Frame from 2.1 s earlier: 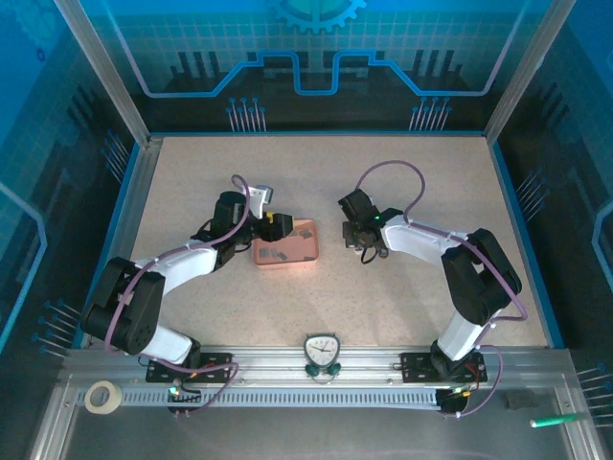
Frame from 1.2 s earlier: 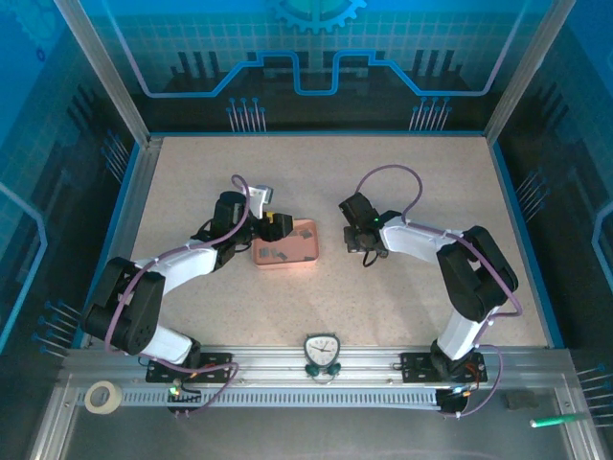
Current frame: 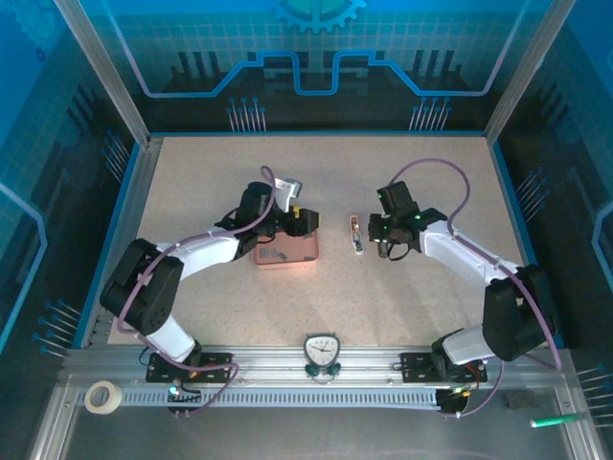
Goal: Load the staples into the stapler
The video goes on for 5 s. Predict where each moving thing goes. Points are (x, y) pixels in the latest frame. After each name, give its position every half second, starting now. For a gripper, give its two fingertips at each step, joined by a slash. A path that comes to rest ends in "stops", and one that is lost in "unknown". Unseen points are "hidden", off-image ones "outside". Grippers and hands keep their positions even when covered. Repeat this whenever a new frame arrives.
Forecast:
robot's left gripper: (305, 213)/(319, 218) (337, 222)/(352, 224) (340, 222)/(359, 223) (347, 224)/(367, 225) (349, 225)/(369, 226) (350, 227)/(370, 228) (345, 224)/(365, 226) (297, 208)/(319, 207) (277, 207)/(300, 206) stops
robot's right gripper: (375, 229)/(379, 229) (390, 237)/(394, 238) (393, 236)/(397, 237) (397, 239)/(401, 240) (399, 240)/(404, 241) (400, 240)/(404, 241) (396, 241)/(400, 242) (371, 235)/(375, 235) (360, 236)/(364, 236) (355, 238)/(359, 238) (356, 238)/(360, 238)

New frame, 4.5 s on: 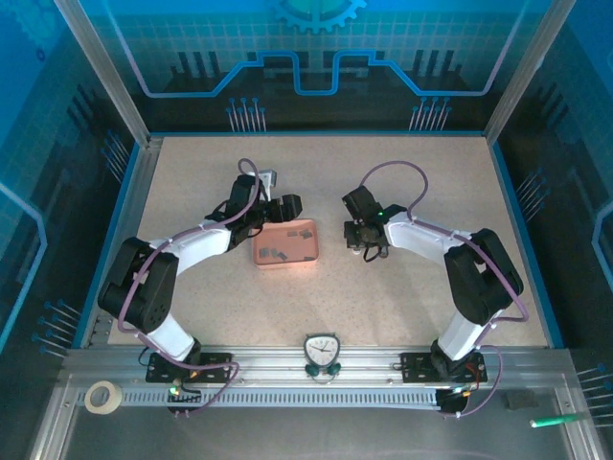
robot's left gripper: (275, 205)/(297, 203) (275, 205)/(297, 204) (275, 206)/(297, 204) (275, 206)/(297, 204) (276, 206)/(298, 204) (276, 206)/(298, 204) (276, 206)/(298, 204) (276, 206)/(298, 205) (297, 197)/(316, 197) (341, 201)/(356, 205) (354, 217)/(366, 221)
robot's right gripper: (355, 238)/(359, 238) (356, 238)/(360, 238) (355, 241)/(359, 241) (355, 241)/(358, 241) (356, 235)/(360, 235) (355, 239)/(359, 239) (356, 241)/(359, 241) (355, 241)/(363, 241) (370, 231)/(380, 232) (388, 249)/(396, 251) (388, 250)/(397, 253)

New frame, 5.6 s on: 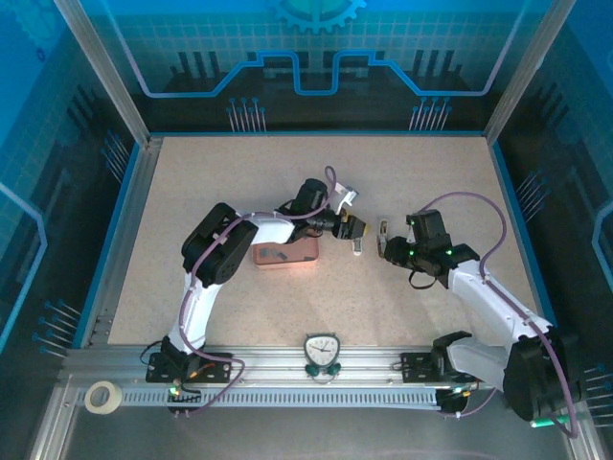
robot's left gripper: (359, 224)/(367, 230) (357, 231)/(364, 238) (345, 216)/(356, 223) (335, 217)/(347, 223) (334, 217)/(346, 223) (336, 214)/(348, 221) (367, 204)/(379, 211) (381, 217)/(392, 224) (386, 221)/(394, 227) (386, 237)/(392, 244) (377, 224)/(387, 233)
robot's right gripper: (389, 250)/(397, 253) (385, 251)/(394, 254) (370, 237)/(378, 240) (359, 237)/(366, 238) (360, 243)/(362, 243) (359, 233)/(368, 234) (396, 245)/(404, 249) (398, 259)/(404, 263) (396, 262)/(402, 265) (399, 258)/(405, 261) (399, 244)/(407, 248)

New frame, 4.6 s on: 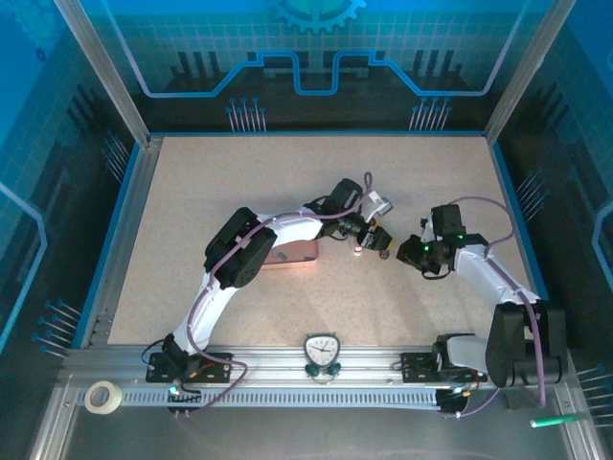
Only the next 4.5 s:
pink tray of staples: (285, 243) (285, 243) (285, 243) (285, 243) (285, 243) (285, 243) (292, 243) (302, 243) stops
robot's left gripper: (386, 237)/(392, 245) (370, 219)/(381, 227) (355, 215)/(368, 221) (354, 214)/(367, 221) (313, 197)/(334, 199) (253, 233)/(278, 226) (253, 243)/(277, 238) (268, 237)/(293, 234) (206, 203)/(241, 200) (194, 224)/(227, 222)
robot's right gripper: (400, 256)/(405, 259) (396, 241)/(405, 245) (390, 242)/(396, 245) (388, 248)/(392, 250) (389, 228)/(399, 231) (371, 224)/(384, 227) (374, 222)/(388, 226) (380, 221)/(396, 225) (395, 217)/(429, 218) (394, 219)/(427, 215)

